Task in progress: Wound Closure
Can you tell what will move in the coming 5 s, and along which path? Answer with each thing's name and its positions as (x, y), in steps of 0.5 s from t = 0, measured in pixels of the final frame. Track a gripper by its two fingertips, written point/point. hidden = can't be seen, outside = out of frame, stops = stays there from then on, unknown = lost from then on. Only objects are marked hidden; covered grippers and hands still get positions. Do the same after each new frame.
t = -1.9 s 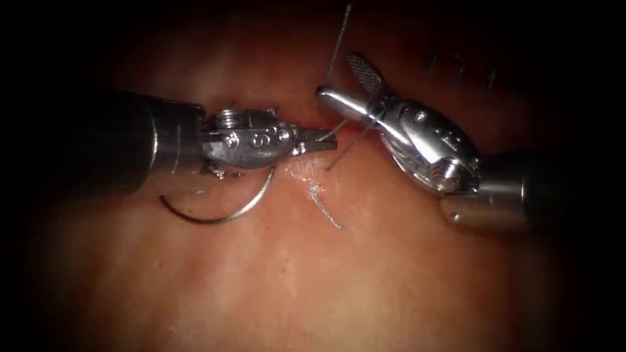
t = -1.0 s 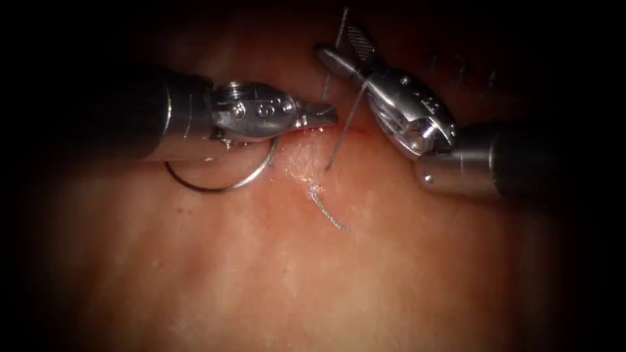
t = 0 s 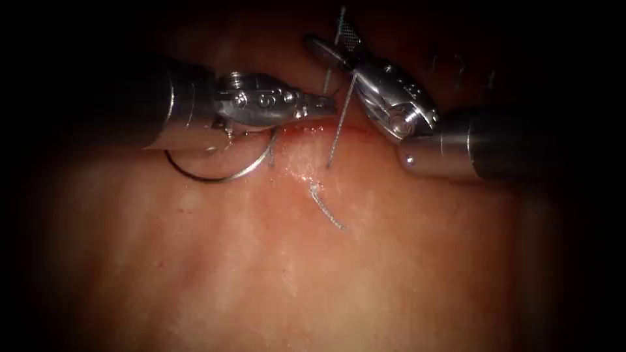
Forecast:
curved suture needle: (222, 168) (205, 165) (183, 132) (190, 52) (208, 3) hidden hidden hidden hidden hidden hidden
long blue suture thread: (335, 91) (336, 95) (332, 99) (327, 100) (326, 102) (325, 108) (325, 114) (324, 119) (320, 124) (323, 145) (327, 153)
left gripper: (334, 101)/(335, 111) (318, 99)/(318, 109) (295, 72)/(294, 82) outside outside outside outside outside outside outside outside
right gripper: (305, 38)/(342, 20) (316, 41)/(334, 29) (323, 64)/(331, 57) (320, 124)/(327, 116) (313, 169)/(320, 160) (307, 187)/(314, 179) (301, 206)/(308, 198) (295, 221)/(302, 212) (282, 234)/(289, 224) (257, 297)/(265, 268) (300, 327)/(313, 268)

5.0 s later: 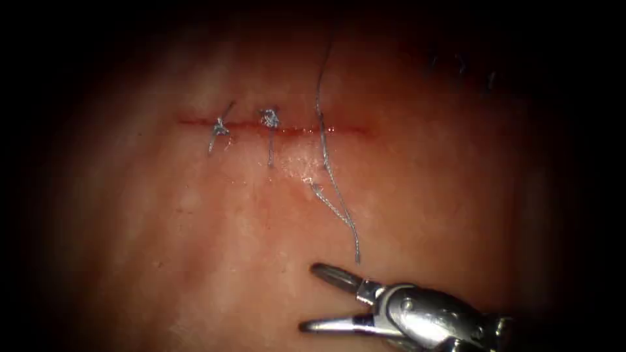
curved suture needle: hidden (194, 80) (198, 151) (208, 210) (227, 191) (242, 182) (250, 186) (251, 188) (253, 189) stops
long blue suture thread: (327, 153) (329, 119) (338, 136) (347, 149) (349, 148) (351, 148) (352, 155) (353, 166) (356, 174) stops
short blue thread scrap: (331, 204) (332, 204) (333, 203) (335, 201) (339, 197) stops
left gripper: outside (322, 12)/(320, 20) (324, 85)/(323, 94) (332, 146)/(331, 156) (341, 137)/(340, 146) (350, 135)/(349, 143) (356, 141)/(355, 149) (358, 143)/(356, 151) (358, 147)/(356, 155) (355, 148)/(353, 156) (353, 148)/(351, 157)
right gripper: (300, 327)/(313, 268) (355, 190)/(364, 135) (341, 132)/(346, 102) (328, 77)/(331, 68) (335, 83)/(337, 75) (343, 105)/(342, 96) (351, 155)/(345, 146) (366, 211)/(343, 195) (386, 249)/(339, 221) (383, 260)/(337, 238) (378, 252)/(334, 229)

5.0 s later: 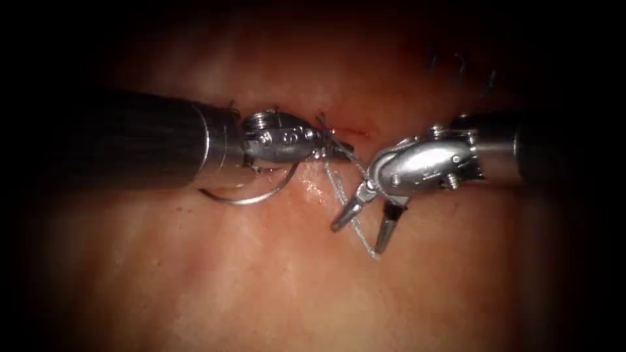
curved suture needle: (252, 193) (243, 192) (228, 219) (218, 276) (130, 262) (162, 278) (194, 294) (155, 314) (110, 308) hidden hidden
long blue suture thread: (353, 177) (348, 176) (344, 153) (335, 168) (331, 186) (320, 191) (309, 196) (313, 195) (328, 191) (328, 164) (320, 136)
short blue thread scrap: (341, 194) (357, 190) (368, 176) stops
left gripper: (353, 148)/(351, 157) (347, 148)/(345, 158) (329, 176)/(328, 186) (321, 238)/(320, 248) (301, 302)/(301, 314) outside outside outside (303, 320)/(304, 335) (286, 252)/(287, 269) (272, 178)/(273, 195)
right gripper: (378, 252)/(334, 229) (351, 250)/(343, 245) (342, 195)/(336, 189) (335, 154)/(329, 148) (328, 91)/(323, 83) (320, 80)/(316, 72) (312, 69)/(309, 62) (314, 65)/(312, 57) (326, 64)/(324, 56) (353, 67)/(358, 43) (367, 74)/(377, 35)

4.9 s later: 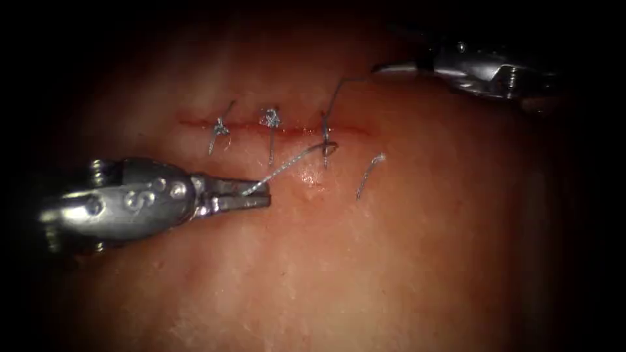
curved suture needle: hidden hidden hidden (222, 134) (225, 166) (227, 186) (226, 186) (224, 187) (217, 190) (208, 192) (202, 192)
long blue suture thread: (319, 138) (323, 127) (328, 116) (333, 108) (339, 118) (342, 124) (342, 126) (343, 129) (339, 129) (331, 129) (324, 133)
left gripper: (269, 185)/(270, 202) (285, 153)/(285, 167) (300, 121)/(301, 133) (315, 102)/(315, 112) (326, 137)/(325, 148) (332, 158)/(331, 170) (331, 159)/(330, 170) (329, 160)/(328, 171) (324, 163)/(323, 174) (317, 166)/(316, 177) (309, 165)/(309, 177)
right gripper: (373, 70)/(383, 28) (344, 90)/(352, 60) (316, 110)/(321, 91) (296, 119)/(301, 108) (308, 88)/(332, 68) (316, 75)/(349, 53) (317, 88)/(346, 76) (320, 99)/(345, 96) (319, 93)/(338, 92) (307, 86)/(324, 87) (301, 108)/(311, 104)

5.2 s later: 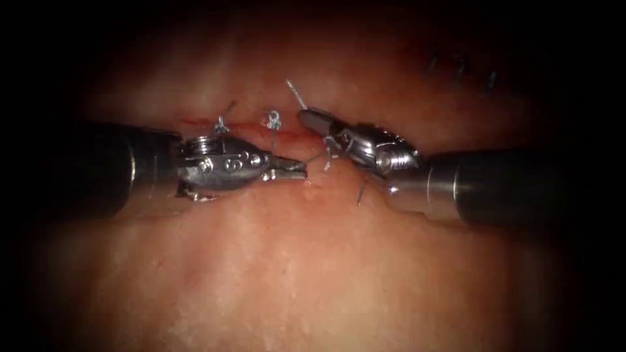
curved suture needle: (200, 192) (198, 124) (196, 57) (206, 35) (217, 14) (233, 2) hidden hidden hidden hidden (161, 15)
long blue suture thread: (321, 135) (315, 124) (310, 113) (313, 116) (317, 118) (324, 110) (319, 119) (318, 123) (316, 127) (319, 134) (320, 144)
short blue thread scrap: (369, 181) (373, 184) (378, 187) (378, 187) (378, 187) (378, 187) (378, 187) (380, 189) stops
left gripper: (306, 165)/(306, 177) (295, 101)/(294, 111) (285, 37)/(283, 45) outside outside outside outside outside outside outside outside
right gripper: (299, 116)/(305, 110) (305, 127)/(311, 119) (310, 137)/(317, 128) (302, 164)/(308, 155) (294, 192)/(298, 182) (308, 175)/(312, 165) (295, 196)/(298, 185) (293, 207)/(297, 197) (291, 219)/(295, 208) (300, 264)/(299, 234) (330, 296)/(324, 242)

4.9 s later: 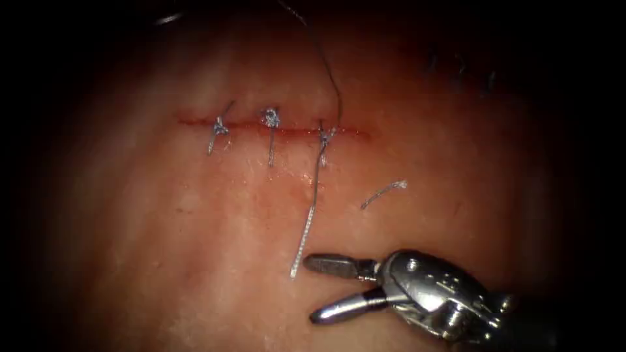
curved suture needle: (166, 19) (157, 15) (168, 23) (180, 25) (185, 24) (182, 22) (186, 22) (231, 42) (277, 63) (314, 83) (321, 99)
long blue suture thread: (323, 140) (317, 150) (315, 153) (314, 154) (312, 154) (314, 155) (316, 158) (312, 167) (308, 177) (304, 184) (304, 184)
left gripper: outside outside (291, 3)/(290, 9) outside outside outside outside outside outside (341, 2)/(361, 32) (261, 14)/(278, 80)
right gripper: (312, 318)/(305, 261) (342, 203)/(348, 159) (318, 134)/(335, 97) (287, 121)/(306, 85) (264, 122)/(282, 87) (257, 119)/(274, 82) (269, 118)/(286, 78) (328, 129)/(345, 90) (387, 140)/(404, 102) (437, 150)/(455, 112) (452, 153)/(470, 114)

